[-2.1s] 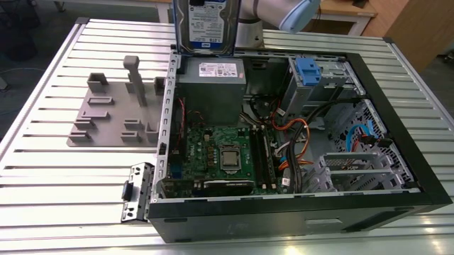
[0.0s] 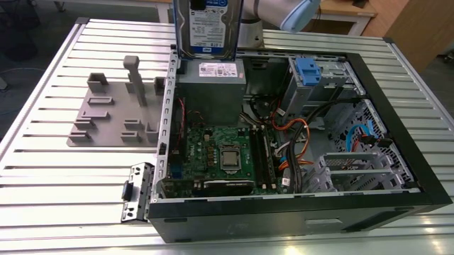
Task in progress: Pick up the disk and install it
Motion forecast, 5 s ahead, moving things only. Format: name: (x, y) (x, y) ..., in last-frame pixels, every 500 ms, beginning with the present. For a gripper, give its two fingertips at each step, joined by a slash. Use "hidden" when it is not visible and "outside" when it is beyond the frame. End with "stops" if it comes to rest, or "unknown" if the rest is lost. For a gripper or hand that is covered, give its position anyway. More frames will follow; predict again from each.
hard disk in blue caddy: (207, 21) (207, 22) (208, 23) (208, 24) (209, 25) (209, 26) (210, 27) (210, 28) stops
gripper: (199, 2)/(198, 10) (199, 3)/(198, 11) (199, 4)/(199, 12) (199, 5)/(199, 13) (200, 6)/(199, 14) (200, 7)/(200, 16) (201, 8)/(200, 17) (201, 9)/(200, 18) stops

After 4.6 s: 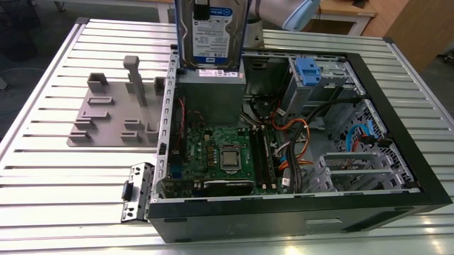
hard disk in blue caddy: (211, 30) (212, 31) (212, 32) (213, 33) (214, 34) (214, 35) (215, 37) (215, 38) (215, 40) (216, 41) (216, 43)
gripper: (202, 11)/(202, 20) (203, 12)/(202, 21) (203, 13)/(203, 22) (204, 14)/(203, 23) (204, 15)/(204, 24) (205, 16)/(204, 25) (205, 17)/(205, 27) (206, 20)/(205, 29) (206, 22)/(206, 31) (206, 24)/(206, 34) (206, 26)/(206, 36)

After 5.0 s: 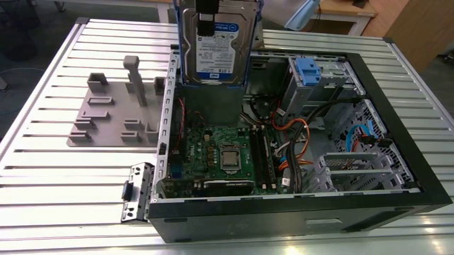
hard disk in blue caddy: (216, 43) (216, 45) (217, 46) (217, 48) (218, 50) (218, 52) (218, 53) (218, 55) (219, 57) (219, 60) (219, 61)
gripper: (206, 26)/(206, 36) (206, 28)/(206, 38) (207, 29)/(206, 40) (207, 31)/(207, 42) (207, 33)/(207, 44) (207, 35)/(207, 46) (208, 37)/(207, 48) (208, 39)/(208, 50) (208, 41)/(208, 52) (208, 42)/(208, 54) (208, 44)/(208, 56)

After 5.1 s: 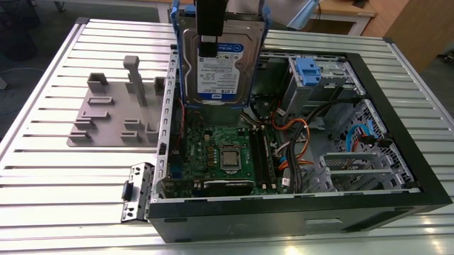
hard disk in blue caddy: (219, 62) (220, 64) (220, 66) (220, 68) (221, 71) (221, 73) (221, 75) (221, 77) (222, 80) (222, 83) (223, 86)
gripper: (208, 45)/(208, 56) (209, 47)/(208, 59) (209, 49)/(209, 61) (209, 51)/(209, 63) (209, 53)/(209, 65) (210, 55)/(209, 68) (210, 57)/(210, 70) (210, 60)/(210, 73) (210, 62)/(210, 75) (211, 65)/(211, 78) (211, 68)/(211, 82)

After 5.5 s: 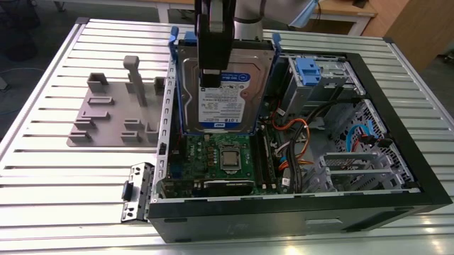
hard disk in blue caddy: (223, 89) (226, 93) (231, 96) (238, 96) (244, 96) (250, 98) (257, 101) (263, 103) (269, 106) (274, 108) (279, 110)
gripper: (211, 71)/(211, 85) (212, 76)/(212, 91) (217, 76)/(217, 91) (223, 75)/(224, 91) (230, 79)/(231, 95) (237, 84)/(238, 100) (243, 88)/(245, 105) (249, 90)/(251, 108) (253, 92)/(255, 109) (259, 95)/(262, 112) (263, 96)/(266, 114)

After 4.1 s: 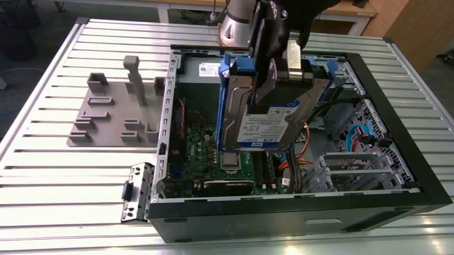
hard disk in blue caddy: (270, 106) (275, 109) (280, 111) (284, 113) (290, 116) (295, 118) (301, 120) (307, 122) (313, 124) (319, 126) (325, 129)
gripper: (253, 92)/(256, 110) (260, 95)/(262, 112) (264, 97)/(267, 114) (268, 98)/(271, 116) (272, 100)/(275, 118) (276, 102)/(280, 121) (281, 104)/(285, 123) (287, 106)/(291, 125) (293, 108)/(297, 127) (298, 111)/(303, 130) (304, 113)/(309, 132)

